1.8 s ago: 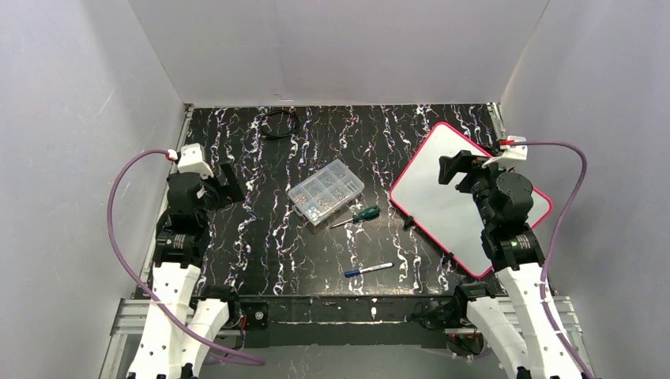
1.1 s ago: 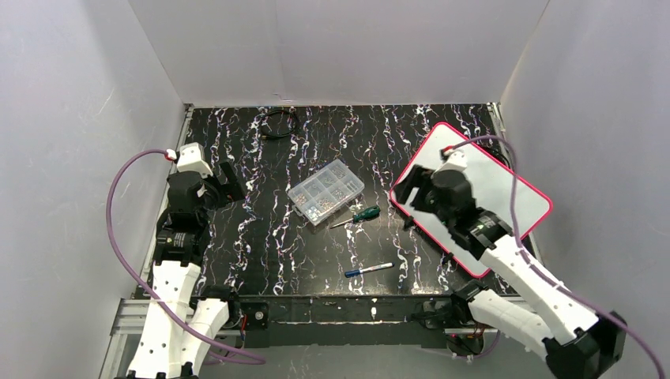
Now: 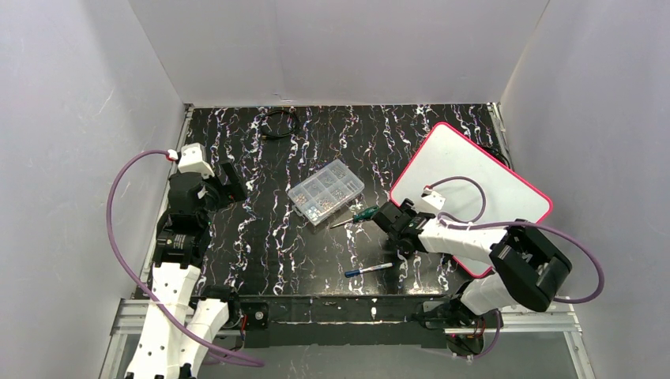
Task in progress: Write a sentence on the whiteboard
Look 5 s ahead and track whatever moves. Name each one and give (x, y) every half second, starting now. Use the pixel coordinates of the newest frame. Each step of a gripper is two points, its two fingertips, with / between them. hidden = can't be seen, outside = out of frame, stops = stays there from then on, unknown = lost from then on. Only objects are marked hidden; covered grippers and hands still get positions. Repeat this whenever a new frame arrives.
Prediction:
red-framed whiteboard: (466, 199) (466, 199) (457, 182) (428, 170) (404, 167) (392, 164) stops
green-handled screwdriver: (356, 218) (356, 218) (356, 218) (356, 219) (349, 222) (343, 225) (336, 227) stops
robot's left gripper: (208, 185)/(241, 177) (209, 185)/(242, 177) (210, 185)/(243, 177) (212, 185)/(244, 177) (212, 185)/(245, 177) (214, 185)/(247, 178) (259, 195)/(288, 201) (330, 256)/(343, 275) (349, 267)/(355, 282) (353, 271)/(354, 273) (344, 272)/(345, 273)
robot's right gripper: (399, 221)/(414, 230) (407, 219)/(412, 223) (405, 218)/(407, 218) (388, 215)/(390, 215) (376, 218)/(378, 218) (370, 219)/(372, 218) (364, 228)/(383, 221) (382, 210)/(409, 207) (392, 199)/(421, 198) (395, 203)/(425, 202) (382, 235)/(408, 230)

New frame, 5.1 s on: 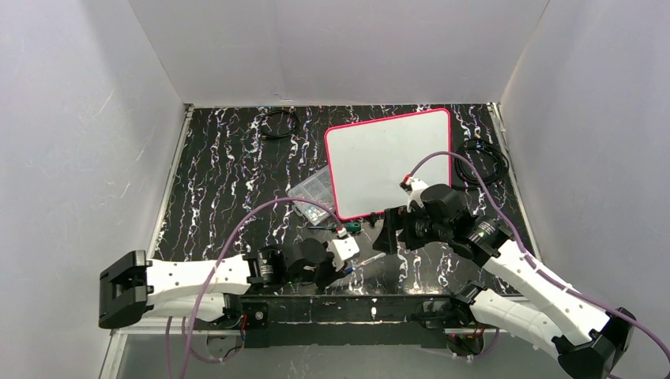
white marker: (364, 263) (362, 264) (363, 266) (363, 267) (363, 250) (354, 208) (351, 200) (350, 206) (350, 207) (351, 207) (355, 207)
blue marker cap: (347, 271) (344, 274) (344, 276) (344, 276) (344, 256) (334, 207) (328, 198) hidden hidden hidden hidden
robot's left gripper: (345, 272)/(346, 273) (342, 273)/(342, 275) (343, 276)/(343, 278) (343, 278)/(343, 279) (330, 249)/(347, 275) (322, 192)/(346, 204) (330, 199)/(346, 206) (329, 201)/(336, 206) (329, 203)/(334, 207) (330, 205)/(331, 206) (325, 204)/(326, 206)
robot's right gripper: (373, 245)/(396, 238) (364, 261)/(381, 256) (361, 265)/(366, 264) (360, 266)/(364, 265) (362, 256)/(363, 256) (362, 200)/(362, 199) (354, 198)/(355, 197) (350, 207)/(350, 206) (351, 205)/(351, 204) (353, 205)/(353, 205) (362, 203)/(362, 202)

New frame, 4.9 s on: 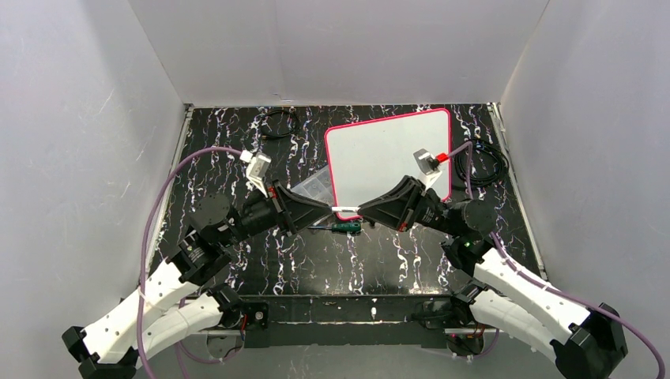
white marker: (353, 209) (362, 201) (378, 200) (382, 201) (382, 201) (382, 201) (385, 202) (388, 205) (385, 205) (380, 198) (376, 192)
blue marker cap: hidden (306, 210) hidden hidden hidden hidden hidden (334, 259) stops
robot's left gripper: (330, 207)/(331, 208) (314, 208)/(315, 209) (317, 242)/(320, 242) (330, 265)/(333, 265) (334, 261)/(337, 262) (329, 257)/(338, 261) (317, 247)/(338, 254) (306, 198)/(329, 203) (297, 162)/(315, 164) (316, 153)/(325, 155) (330, 158)/(335, 159)
robot's right gripper: (359, 207)/(359, 206) (369, 200)/(369, 199) (382, 197)/(383, 197) (384, 201)/(386, 200) (384, 201)/(385, 200) (384, 201)/(385, 201) (387, 202)/(388, 202) (390, 205)/(391, 205) (386, 204)/(387, 204) (380, 198)/(381, 197) (376, 191)/(378, 190)

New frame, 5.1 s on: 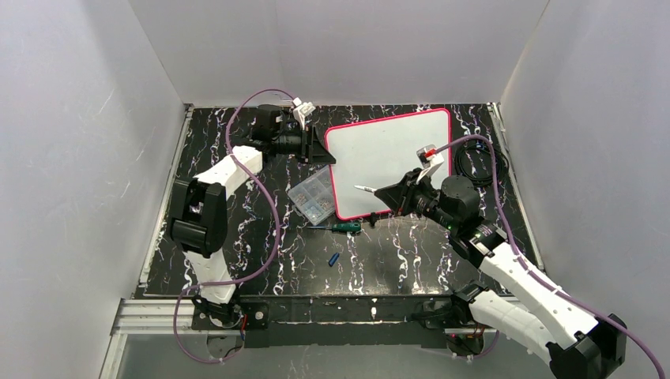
white marker: (376, 192) (374, 173) (361, 163) (357, 157) (355, 156) (355, 160) (357, 167) (358, 167) (360, 158) (362, 162) (363, 166)
robot's right gripper: (377, 190)/(378, 189) (375, 172)/(376, 171) (360, 161)/(362, 161) (355, 156)/(357, 155) (352, 153)/(353, 152) (353, 155)/(355, 154) (356, 167)/(357, 167) (357, 165)/(359, 164) (359, 154)/(360, 154) (361, 160)/(362, 159) (362, 165)/(364, 164)

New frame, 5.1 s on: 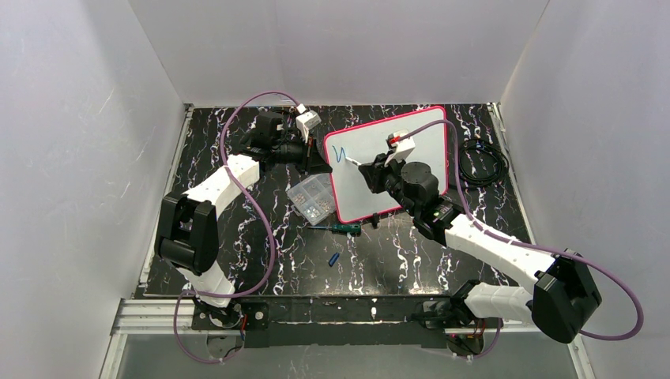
white marker: (363, 166) (363, 166) (364, 156) (366, 153) (369, 157) stops
robot's right gripper: (362, 165)/(364, 164) (362, 165)/(364, 164) (364, 151)/(365, 151) (363, 151)/(365, 150) (367, 155)/(369, 154) (370, 166)/(371, 165) (369, 163)/(370, 163) (366, 160)/(368, 160) (364, 167)/(366, 167) (368, 166)/(369, 165) (368, 161)/(370, 161)

